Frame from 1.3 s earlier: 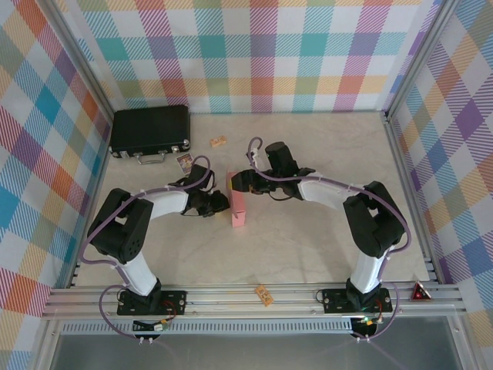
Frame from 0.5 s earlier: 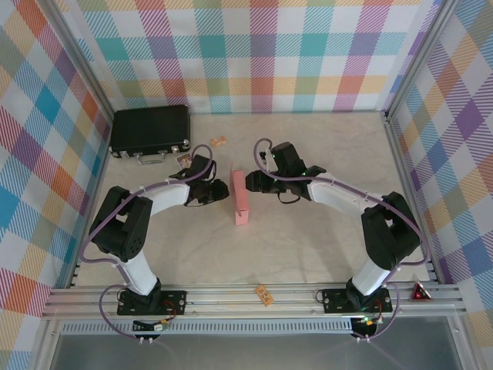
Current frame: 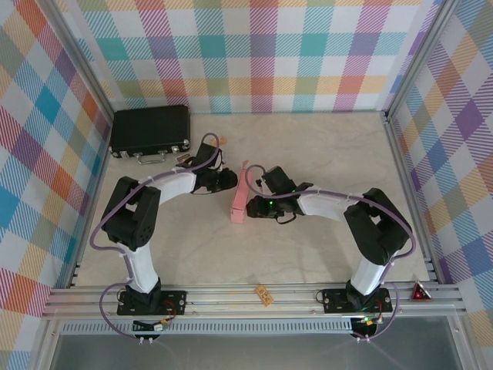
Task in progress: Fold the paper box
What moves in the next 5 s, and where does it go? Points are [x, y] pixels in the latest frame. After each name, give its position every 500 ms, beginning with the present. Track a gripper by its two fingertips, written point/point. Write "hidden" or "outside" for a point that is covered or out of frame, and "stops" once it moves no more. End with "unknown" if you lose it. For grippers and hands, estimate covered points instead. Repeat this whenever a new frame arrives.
robot's left gripper: [230, 184]/[235, 182] [232, 179]/[239, 178] [211, 159]/[230, 158] [227, 169]/[250, 177] [236, 179]/[255, 190] [238, 184]/[248, 193] [250, 185]/[255, 196] [257, 186]/[257, 199] [258, 178]/[257, 197] [253, 168]/[258, 191] [209, 152]/[231, 164]
robot's right gripper: [249, 212]/[258, 213] [246, 214]/[255, 214] [267, 198]/[277, 199] [280, 199]/[291, 201] [282, 202]/[293, 204] [283, 204]/[294, 206] [288, 205]/[299, 208] [290, 208]/[301, 211] [290, 208]/[302, 211] [289, 198]/[300, 200] [284, 181]/[297, 181]

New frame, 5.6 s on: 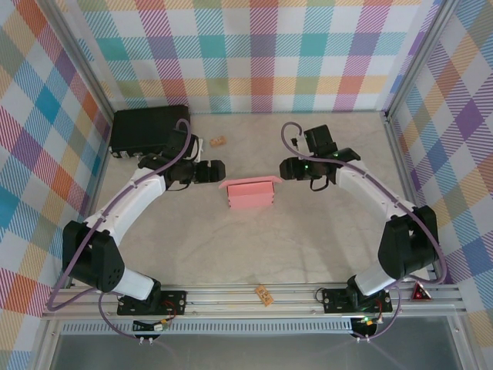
robot's left gripper: [198, 175]/[221, 173] [205, 176]/[224, 172] [217, 181]/[232, 178] [219, 182]/[232, 179] [219, 182]/[232, 179] [219, 183]/[232, 180] [214, 178]/[229, 175] [220, 150]/[232, 149] [236, 174]/[242, 175] [235, 187]/[240, 187] [228, 191]/[233, 191]
robot's right gripper: [284, 171]/[296, 171] [277, 167]/[289, 166] [274, 169]/[285, 169] [274, 176]/[284, 176] [273, 178]/[283, 178] [273, 180]/[283, 181] [276, 176]/[286, 176] [273, 205]/[280, 203] [260, 210]/[265, 210] [256, 196]/[261, 196] [254, 193]/[258, 193]

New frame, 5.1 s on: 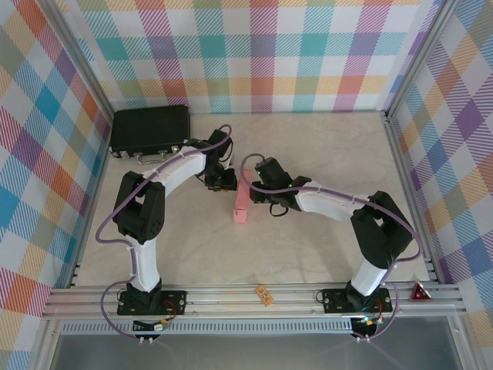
pink paper box: [243, 196] [243, 196] [242, 196] [242, 196] [242, 196] [242, 196] [242, 196] [240, 195] [242, 190] [249, 192] [256, 188]
robot's left gripper: [228, 191]/[233, 190] [226, 190]/[231, 190] [228, 190]/[233, 190] [227, 190]/[232, 189] [216, 175]/[226, 175] [225, 174]/[250, 177] [231, 182]/[252, 188] [234, 183]/[248, 188] [239, 178]/[249, 185] [254, 178]/[259, 189] [263, 178]/[264, 190]
robot's right gripper: [253, 192]/[258, 192] [247, 187]/[255, 187] [243, 188]/[251, 189] [244, 188]/[252, 189] [250, 183]/[259, 184] [271, 186]/[280, 188] [280, 185]/[289, 188] [282, 187]/[291, 189] [288, 188]/[296, 191] [293, 192]/[302, 195] [298, 196]/[307, 199]

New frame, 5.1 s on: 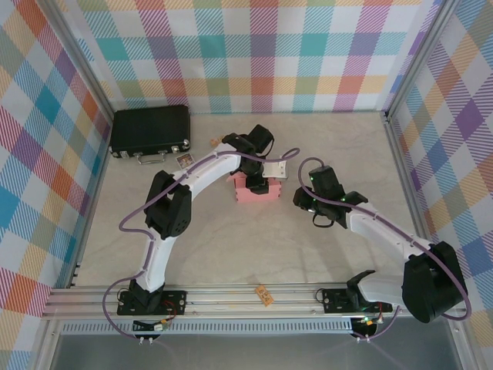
robot's left gripper: [265, 178]/[265, 190] [266, 175]/[265, 192] [266, 169]/[267, 191] [235, 135]/[251, 153] [215, 164]/[231, 162] [223, 167]/[236, 166] [231, 171]/[241, 172] [231, 173]/[241, 174] [230, 177]/[239, 177] stops
robot's right gripper: [299, 197]/[308, 200] [300, 198]/[309, 202] [301, 196]/[312, 199] [294, 174]/[304, 174] [286, 173]/[296, 172] [283, 173]/[293, 172] [282, 174]/[291, 173] [281, 176]/[290, 175] stops

